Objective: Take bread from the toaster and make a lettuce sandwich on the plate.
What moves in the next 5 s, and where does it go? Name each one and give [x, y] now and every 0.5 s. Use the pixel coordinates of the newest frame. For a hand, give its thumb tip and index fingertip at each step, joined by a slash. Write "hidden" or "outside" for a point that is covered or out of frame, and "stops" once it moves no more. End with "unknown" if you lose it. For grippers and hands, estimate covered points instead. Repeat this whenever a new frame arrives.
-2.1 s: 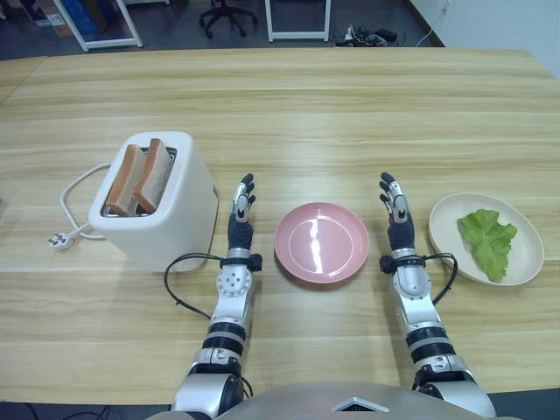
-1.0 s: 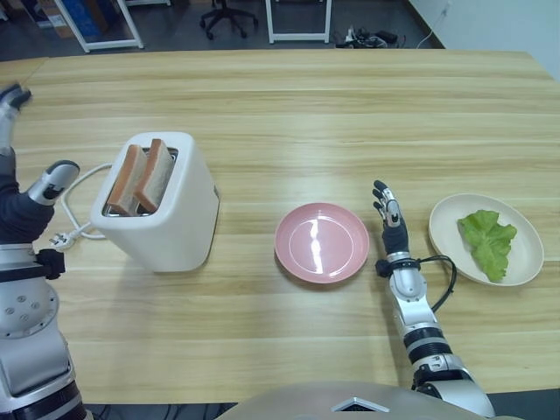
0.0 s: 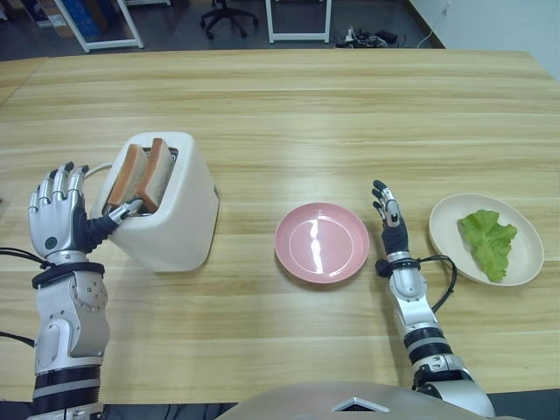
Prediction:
bread slice: [134, 186] [134, 182] [134, 178] [124, 171] [110, 135] [174, 106] [322, 227] [336, 249] [335, 254] stops
pink plate: [321, 242] [321, 242] [321, 242] [321, 242] [321, 242] [321, 242] [324, 244] [333, 252] stops
left robot hand: [141, 202]/[87, 167] [136, 198]/[96, 174] [130, 193]/[106, 180] [110, 186]/[91, 175] [73, 135]/[57, 123] [101, 96]/[92, 76] [299, 198]/[295, 190] [313, 225]/[307, 206] [303, 233]/[290, 177] [297, 235]/[282, 189] [296, 236]/[281, 193]
right robot hand: [392, 202]/[375, 181] [393, 202]/[376, 181] [394, 202]/[377, 181] [396, 202]/[379, 181] [397, 203]/[380, 183] [399, 203]/[383, 184] [420, 198]/[405, 179] [422, 198]/[407, 178] [434, 199]/[425, 177] [478, 215]/[503, 189] [477, 236]/[499, 213]

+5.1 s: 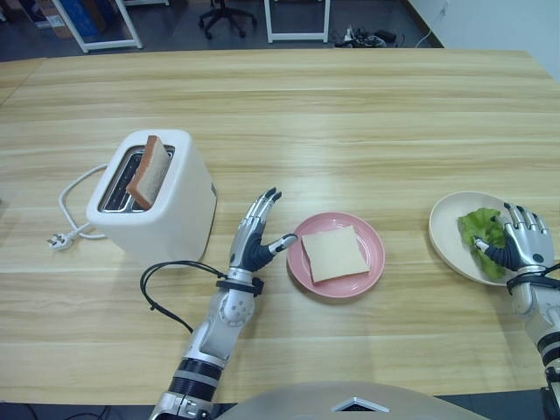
bread slice: [152, 177] [153, 177] [153, 177] [153, 177] [153, 177] [153, 177] [153, 177] [153, 177] [152, 175] [152, 143] [154, 91]
green lettuce leaf: [487, 240] [491, 242] [491, 227] [389, 216] [327, 239] [333, 250] [338, 251] stops
left robot hand: [296, 236]/[281, 193] [297, 238]/[281, 196] [298, 239]/[281, 197] [297, 235]/[281, 194] [298, 234]/[282, 194] [296, 234]/[280, 195] [292, 234]/[277, 194] [226, 201]/[170, 130] [162, 184]/[112, 140] [134, 158]/[107, 142] [109, 108]/[84, 87]
right robot hand: [475, 240]/[494, 218] [480, 242]/[491, 223] [482, 231]/[487, 212] [390, 227]/[387, 207] [331, 250]/[324, 233] [339, 265]/[330, 247] [339, 277]/[333, 237] [385, 236]/[377, 182] [417, 209]/[405, 155] [420, 209]/[409, 157] [426, 208]/[416, 157]

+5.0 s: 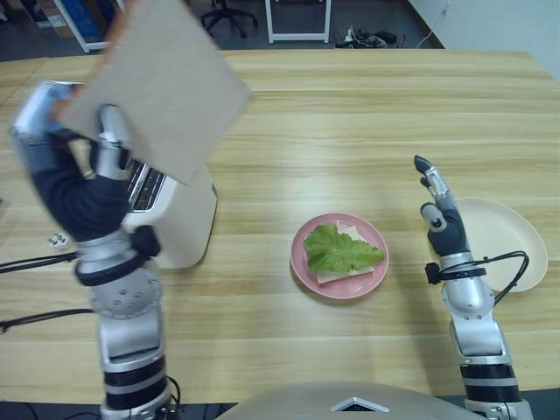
bread slice: [339, 255] [339, 255] [337, 254] [333, 251] [330, 249] [330, 249] [332, 250] [331, 249] [326, 232] [321, 208] [320, 208]
bread slice: [154, 91] [276, 182] [346, 237] [338, 237] [330, 238] [329, 240] [334, 240] [336, 239] [332, 222] [326, 198] [326, 198]
green lettuce leaf: [339, 250] [339, 251] [338, 250] [333, 247] [328, 245] [328, 245] [330, 245] [330, 244] [325, 228] [320, 204] [319, 204]
pink plate: [339, 255] [339, 255] [337, 254] [332, 250] [327, 247] [328, 247] [331, 248] [330, 247] [325, 230] [320, 207] [319, 206]
left robot hand: [109, 108]/[84, 87] [249, 176]/[233, 161] [331, 219]/[319, 207] [326, 225]/[311, 209] [321, 230]/[303, 212] [307, 219]/[279, 167] [276, 265]/[266, 234] [267, 294]/[271, 280] [291, 268]/[284, 256] [284, 230]/[273, 205] [237, 198]/[240, 165]
right robot hand: [426, 208]/[416, 157] [436, 205]/[430, 159] [425, 217]/[420, 173] [380, 253]/[375, 206] [335, 289]/[329, 239] [326, 297]/[321, 247] [381, 310]/[373, 280] [398, 312]/[391, 297] [357, 280]/[358, 267] [367, 250]/[370, 211] [414, 215]/[400, 173]

